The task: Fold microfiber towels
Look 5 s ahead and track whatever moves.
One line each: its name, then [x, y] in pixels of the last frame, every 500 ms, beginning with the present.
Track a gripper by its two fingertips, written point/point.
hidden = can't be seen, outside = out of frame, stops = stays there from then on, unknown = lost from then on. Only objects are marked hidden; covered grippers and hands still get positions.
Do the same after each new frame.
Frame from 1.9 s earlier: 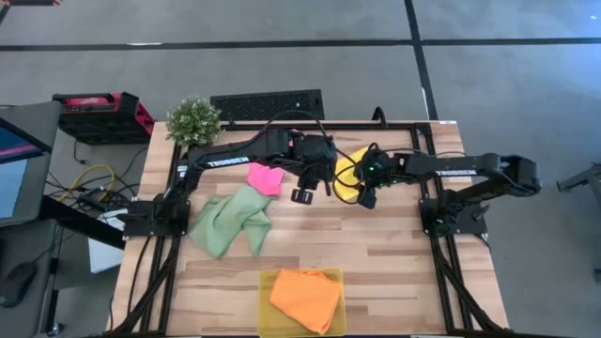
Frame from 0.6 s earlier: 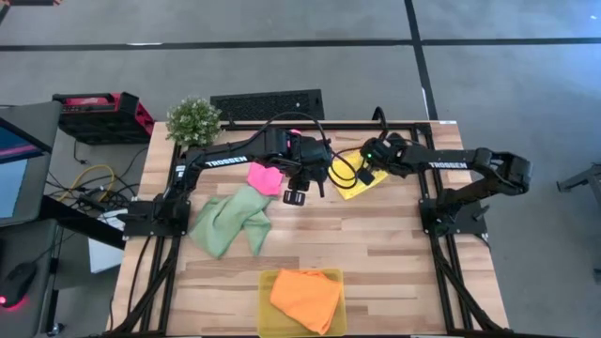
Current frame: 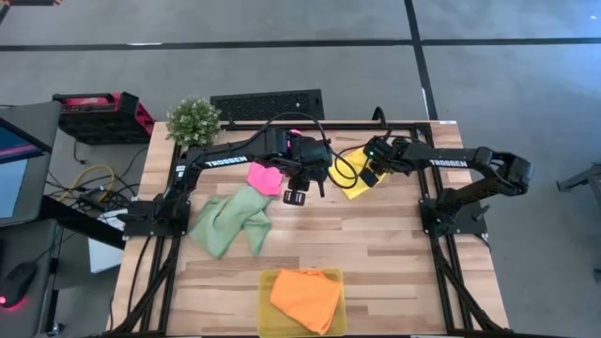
yellow microfiber towel: [358, 172] [358, 172] [358, 172] [358, 172] [358, 172] [357, 172] [357, 172] [356, 173] [336, 188] [314, 231] [302, 264]
robot's left gripper: [310, 175]/[308, 184] [308, 172]/[307, 181] [324, 185]/[321, 193] [343, 181]/[341, 189] [349, 184]/[348, 191] [349, 183]/[348, 190] [349, 194]/[346, 201] [345, 196]/[345, 197] [322, 212]/[322, 212] [302, 253]/[302, 253] [299, 288]/[299, 288]
robot's right gripper: [374, 163]/[378, 159] [374, 161]/[383, 152] [381, 157]/[391, 147] [382, 155]/[392, 145] [378, 162]/[386, 150] [377, 163]/[385, 152] [377, 163]/[385, 152] [377, 163]/[385, 152] [378, 164]/[386, 152] [373, 186]/[376, 173] [374, 204]/[374, 189]

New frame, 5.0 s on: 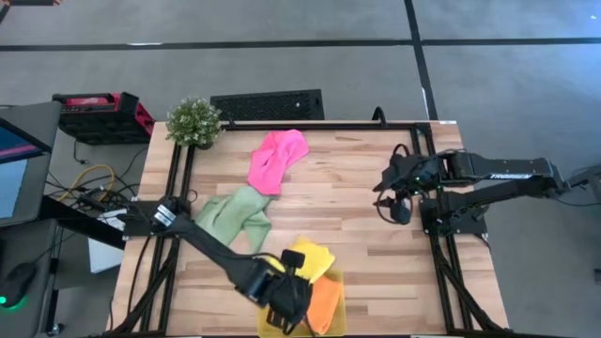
yellow microfiber towel: [302, 264] [302, 284] [301, 287] [299, 290] stops
robot's left gripper: [299, 288]/[299, 288] [298, 322]/[298, 322] [294, 332]/[294, 332] [293, 329]/[293, 329] [290, 327]/[290, 329] [290, 320]/[289, 331] [285, 268]/[285, 279] [289, 217]/[288, 227] [274, 190]/[274, 199] [273, 186]/[273, 195] [276, 188]/[276, 192]
robot's right gripper: [374, 204]/[374, 189] [376, 214]/[374, 199] [376, 215]/[374, 200] [376, 215]/[374, 200] [381, 225]/[376, 211] [385, 232]/[378, 218] [380, 225]/[376, 210] [379, 222]/[375, 208] [379, 222]/[375, 208] [377, 222]/[373, 207] [374, 217]/[371, 202]

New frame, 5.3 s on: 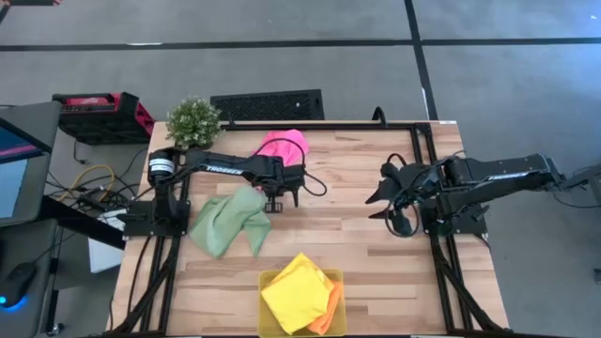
pink microfiber towel: [278, 160] [280, 162] [282, 164] [283, 166] [279, 166] [276, 166] [277, 169] [278, 171] stops
robot's left gripper: [278, 189]/[278, 189] [278, 175]/[278, 175] [279, 170]/[279, 170] [282, 172]/[282, 172] [275, 162]/[275, 162] [272, 161]/[272, 161] [272, 162]/[272, 162] [275, 163]/[275, 163] [273, 159]/[273, 159] stops
robot's right gripper: [370, 217]/[367, 202] [338, 207]/[337, 192] [302, 190]/[304, 175] [292, 182]/[295, 168] [299, 176]/[304, 163] [295, 178]/[301, 166] [290, 181]/[297, 169] [296, 170]/[304, 159] [302, 165]/[311, 155] [307, 165]/[315, 157] [314, 161]/[314, 160]

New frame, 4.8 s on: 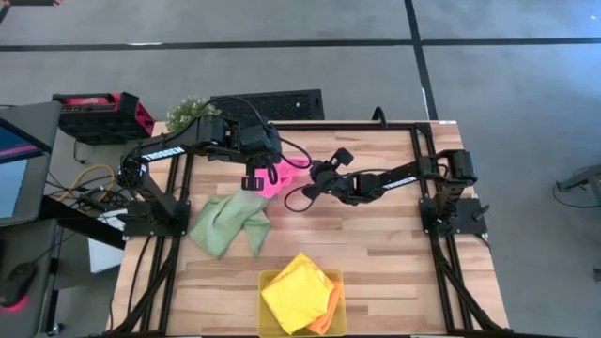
pink microfiber towel: [279, 173] [285, 168] [301, 156] [324, 140] [330, 150] [329, 181] [329, 188] stops
robot's left gripper: [269, 157]/[269, 157] [264, 151]/[264, 151] [265, 140]/[265, 140] [281, 122]/[281, 122] [282, 151]/[282, 151] [289, 196]/[289, 196] [294, 225]/[294, 225] [296, 203]/[296, 203] [293, 193]/[293, 193] [292, 185]/[293, 186] [287, 179]/[290, 186]
robot's right gripper: [313, 162]/[314, 160] [318, 157]/[318, 157] [346, 134]/[346, 134] [370, 110]/[370, 110] [368, 138]/[368, 138] [373, 174]/[373, 174] [377, 208]/[377, 208] [377, 187]/[378, 187] [371, 173]/[371, 173] [370, 167]/[373, 164] [368, 169]/[375, 158]

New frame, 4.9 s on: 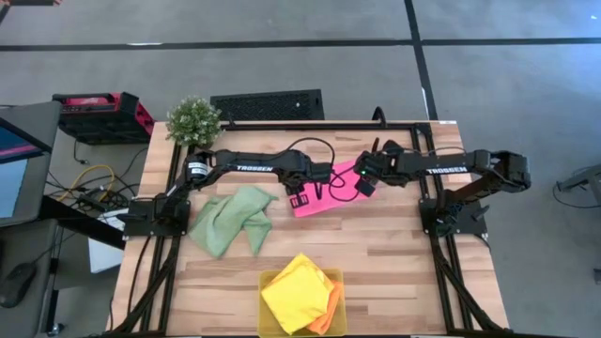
pink microfiber towel: [331, 187] [330, 187] [330, 187] [330, 187] [336, 185] [343, 183] [349, 182] [355, 181] [359, 181] [363, 181] [365, 181]
robot's left gripper: [290, 179]/[292, 186] [290, 201]/[291, 209] [305, 218]/[304, 226] [302, 209]/[302, 216] [299, 209]/[299, 214] [314, 197]/[314, 197] [344, 182]/[344, 182] [359, 177]/[359, 177] [373, 172]/[373, 172] [376, 174]/[375, 174] [375, 169]/[374, 172]
robot's right gripper: [367, 169]/[373, 160] [369, 176]/[377, 165] [366, 195]/[372, 182] [366, 204]/[371, 190] [366, 204]/[371, 189] [370, 201]/[375, 187] [374, 195]/[379, 182] stops

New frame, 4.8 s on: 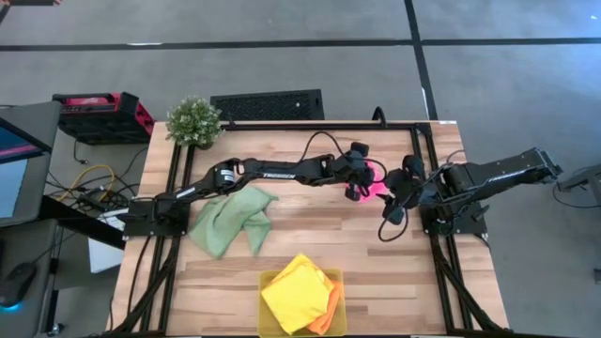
robot's left gripper: [374, 171]/[374, 171] [372, 162]/[372, 168] [363, 179]/[362, 185] [362, 175]/[360, 181] [365, 171]/[364, 177] [360, 179]/[357, 185] [362, 172]/[360, 178] [369, 159]/[368, 165] [358, 163]/[356, 169] [357, 190]/[353, 195] [351, 190]/[351, 191]

